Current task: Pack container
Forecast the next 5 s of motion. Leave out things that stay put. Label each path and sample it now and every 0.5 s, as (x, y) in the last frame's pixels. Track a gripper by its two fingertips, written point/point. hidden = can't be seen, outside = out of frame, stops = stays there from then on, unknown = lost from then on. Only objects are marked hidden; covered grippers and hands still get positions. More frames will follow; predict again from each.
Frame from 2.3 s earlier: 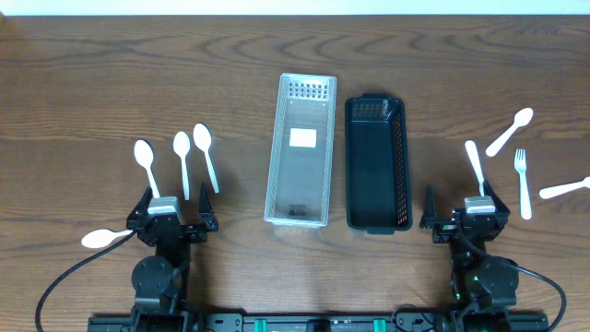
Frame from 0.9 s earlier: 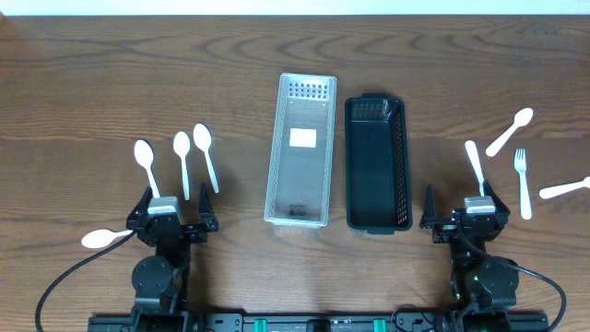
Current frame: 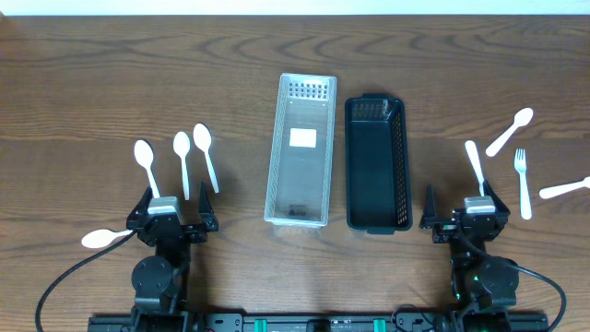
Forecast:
robot's left gripper: (152, 188)/(202, 184) (152, 188)/(201, 184) (156, 189)/(201, 181) (143, 167)/(195, 155) (150, 161)/(201, 150) stops
robot's right gripper: (430, 185)/(483, 182) (430, 185)/(483, 182) (434, 184)/(483, 188) (464, 171)/(516, 185) (487, 163)/(539, 174) (471, 181)/(515, 175) (456, 192)/(497, 188) (466, 194)/(507, 193) (466, 191)/(507, 191) (469, 192)/(506, 193) (478, 193)/(497, 195)

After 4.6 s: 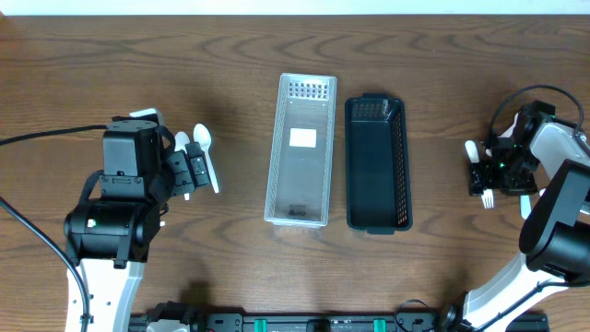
white plastic fork: (479, 174) (480, 174) (466, 153) (452, 132) (422, 81) (374, 133) (377, 155) (376, 161) stops
robot's right gripper: (471, 193)/(504, 194) (480, 193)/(495, 195) (481, 193)/(491, 194) (457, 176)/(466, 176) (412, 106)/(421, 106) (368, 153)/(378, 155) (364, 167)/(385, 171) (360, 133)/(398, 141) (519, 51)/(548, 82) (519, 90)/(550, 121) (515, 107)/(544, 135)

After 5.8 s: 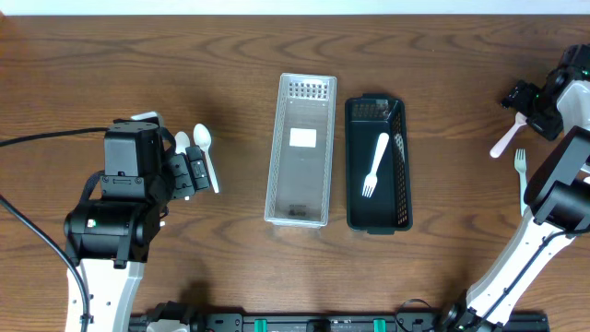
white plastic spoon: (511, 132) (511, 132) (510, 132) (510, 134) (509, 135) (472, 135) (425, 135) (389, 165) (359, 189) stops
robot's right gripper: (507, 105)/(538, 128) (512, 114)/(531, 127) (515, 115)/(529, 125) (517, 115)/(527, 122) (516, 119)/(526, 125) (499, 89)/(511, 94) (414, 111)/(427, 114) (367, 153)/(379, 153) (355, 136)/(396, 136) (536, 94)/(588, 121) (511, 147)/(556, 159)

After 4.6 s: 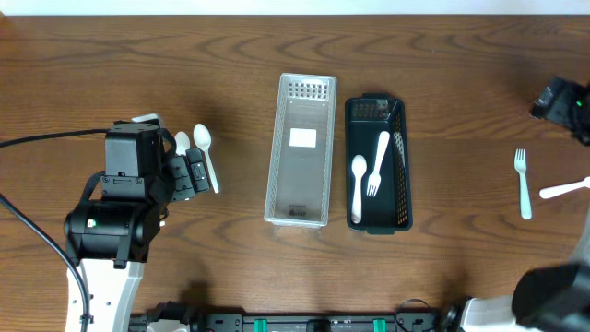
robot's right gripper: (546, 110)/outside (503, 152)/(546, 163) (497, 153)/(538, 163) (506, 165)/(534, 170) (513, 166)/(530, 170) (519, 165)/(528, 167) (523, 163)/(530, 164) (522, 163)/(527, 164) (516, 162)/(531, 165) (533, 156)/(556, 160) (523, 170)/(547, 175)

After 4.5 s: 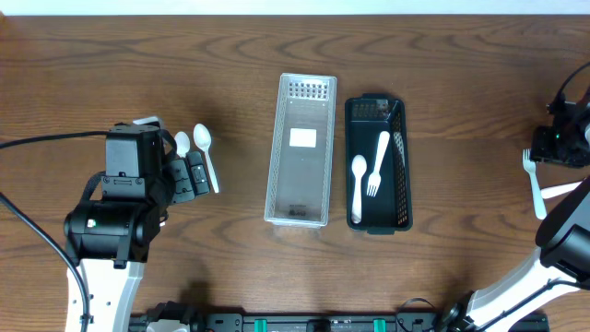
pale mint plastic fork: (534, 184) (534, 184) (534, 184) (525, 183) (522, 183) (520, 181) (440, 109) (394, 147) (367, 170) stops
robot's right gripper: (533, 156)/(556, 160) (523, 170)/(547, 175) (514, 173)/(539, 178) (517, 174)/(529, 177) (521, 175)/(525, 176) (519, 171)/(522, 172) (434, 97)/(438, 98) (371, 143)/(374, 144) (362, 135)/(391, 140) (529, 85)/(563, 126) (581, 144)/outside

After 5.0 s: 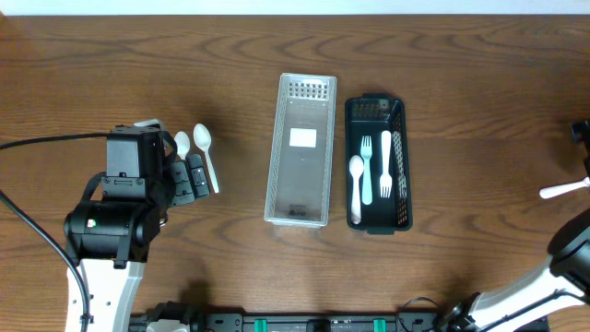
white plastic utensil: (573, 186) (573, 186) (573, 186) (573, 186) (573, 186) (574, 190) (573, 190) (561, 175) (509, 135) (408, 127) (370, 170)
robot's right gripper: (581, 144)/outside outside (576, 167)/outside (574, 165)/outside (573, 175)/outside (578, 185)/(587, 200) (581, 191)/(583, 194) (573, 199)/(574, 202) (522, 116)/(524, 118) (380, 114)/(383, 114) (366, 162)/(377, 163)

